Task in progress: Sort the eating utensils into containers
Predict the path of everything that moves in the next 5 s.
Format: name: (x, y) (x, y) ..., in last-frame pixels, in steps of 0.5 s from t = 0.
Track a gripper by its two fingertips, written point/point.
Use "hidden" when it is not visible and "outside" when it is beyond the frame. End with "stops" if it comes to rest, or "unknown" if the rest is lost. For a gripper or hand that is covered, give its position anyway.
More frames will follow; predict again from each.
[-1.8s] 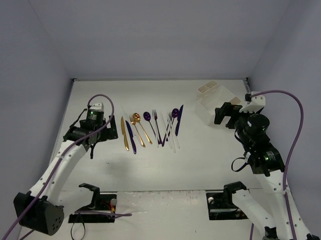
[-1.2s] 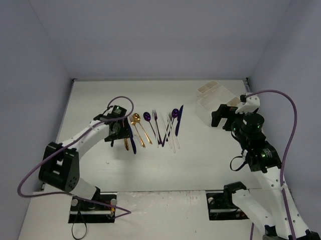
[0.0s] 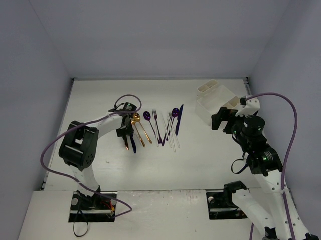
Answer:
gold knife: (124, 133) (125, 133) (119, 125) (141, 123) (156, 121) (158, 116) (173, 105) (203, 83) (220, 70) (221, 68) (216, 70)
robot's left gripper: (124, 136)/(127, 135) (125, 136)/(125, 136) (120, 125)/(121, 125) (146, 120)/(147, 121) (156, 122)/(157, 123) (157, 119)/(158, 119) (146, 116)/(162, 123) (115, 129)/(132, 129) (114, 140)/(131, 139) (115, 141)/(131, 140) (116, 141)/(133, 140)
robot's right gripper: (213, 116)/(232, 117) (210, 116)/(229, 116) (195, 108)/(211, 106) (169, 104)/(182, 101) (159, 104)/(167, 103) (161, 105)/(162, 105) (169, 100)/(169, 100) (220, 63)/(220, 63) (223, 63)/(223, 63) (223, 59)/(223, 59) (218, 63)/(218, 63)

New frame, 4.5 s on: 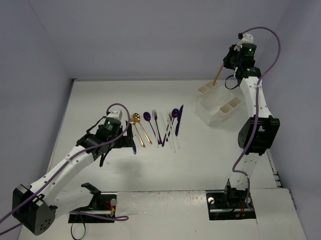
gold knife: (221, 68) (216, 70) (214, 76) (213, 79) stops
dark blue knife: (131, 136) (131, 136) (131, 136) (131, 136) (131, 136) (131, 136) (131, 136) (128, 136) (122, 131) (149, 119) (160, 119)
robot's left gripper: (115, 141)/(131, 140) (116, 141)/(133, 141) (117, 141)/(133, 140) (115, 142)/(132, 140) (119, 145)/(134, 142) (126, 141)/(134, 140) (128, 140)/(133, 139) (128, 138)/(129, 138) (121, 133)/(122, 133) (147, 124)/(148, 124) (158, 123)/(159, 124)
robot's right gripper: (224, 59)/(224, 59) (219, 61)/(219, 61) (213, 74)/(214, 74) (213, 71)/(226, 73) (227, 85)/(243, 90) (223, 105)/(239, 109) (221, 112)/(237, 116) (216, 114)/(233, 116) (201, 113)/(215, 112) (180, 104)/(192, 102) (161, 106)/(170, 104)

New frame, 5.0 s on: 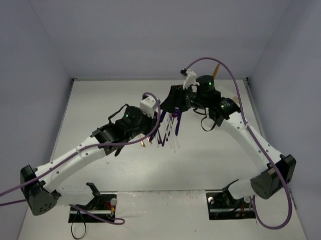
dark blue knife: (160, 119) (160, 116) (182, 98) (217, 66) (218, 71) (215, 77) stops
robot's left gripper: (158, 124)/(159, 124) (158, 122)/(159, 122) (139, 118)/(155, 123) (113, 130)/(131, 131) (113, 134)/(131, 135) (116, 136)/(133, 138) (120, 134)/(137, 136) (131, 127)/(147, 129) (120, 127)/(137, 128) (106, 139)/(124, 139) (103, 143)/(121, 142)
robot's right gripper: (161, 106)/(169, 104) (162, 106)/(162, 106) (184, 88)/(184, 88) (224, 55)/(224, 55) (220, 64)/(220, 64) (217, 71)/(218, 71) (213, 70)/(224, 70) (229, 70)/(245, 74) (181, 112)/(195, 112) (177, 121)/(187, 123) (178, 121)/(183, 122)

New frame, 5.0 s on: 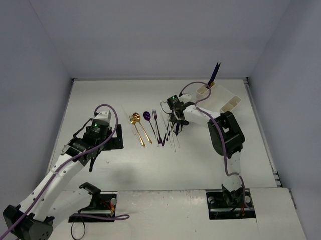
dark blue knife: (179, 120) (180, 119) (181, 119) (180, 117) (180, 117) (180, 117) (180, 118) (185, 111) hidden (220, 63) (220, 60)
white chopstick: (172, 134) (167, 135) (163, 135) stops
robot's right gripper: (178, 121)/(183, 122) (181, 120)/(182, 120) (183, 118)/(184, 118) (181, 116)/(181, 116) (179, 120)/(182, 120) (179, 120)/(182, 120) (179, 120)/(180, 120) (185, 109)/(185, 109) (210, 79)/(211, 79) (217, 69)/(218, 69) (216, 66)/(217, 67)

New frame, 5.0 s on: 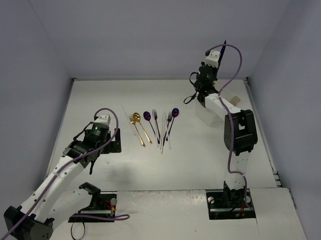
dark blue knife: (220, 60) (218, 65) (214, 71) (210, 77) stops
purple spoon: (172, 122) (172, 122) (172, 122) (172, 122) (172, 122) (172, 122) (172, 122) (172, 122) (174, 123) (178, 114) hidden
robot's right gripper: (216, 66)/(217, 67) (214, 71)/(215, 71) (212, 76)/(213, 77) (205, 79)/(212, 81) (196, 71)/(210, 74) (180, 111)/(193, 114) (173, 122)/(181, 123) (173, 121)/(176, 122) (176, 120)/(176, 120) (180, 111)/(180, 111) (183, 101)/(183, 101)

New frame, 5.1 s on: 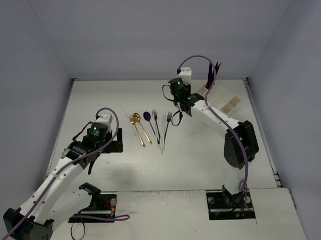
purple spoon: hidden (209, 56) (207, 62) (205, 70) (204, 75) hidden (205, 82) stops
robot's left gripper: (104, 144)/(122, 144) (104, 144)/(121, 144) (103, 144)/(121, 144) (104, 145)/(122, 145) (104, 145)/(122, 145) (104, 145)/(122, 145) (106, 146)/(124, 146) (129, 129)/(140, 126) (143, 127)/(150, 125) (140, 127)/(146, 125) (144, 126)/(144, 126)
robot's right gripper: (184, 93)/(184, 93) (210, 59)/(210, 59) (211, 62)/(211, 62) (207, 65)/(207, 65) (204, 77)/(205, 77) (199, 68)/(209, 69) (178, 95)/(190, 96) (191, 117)/(204, 119) (200, 127)/(213, 130) (198, 133)/(211, 135) (198, 134)/(210, 136)

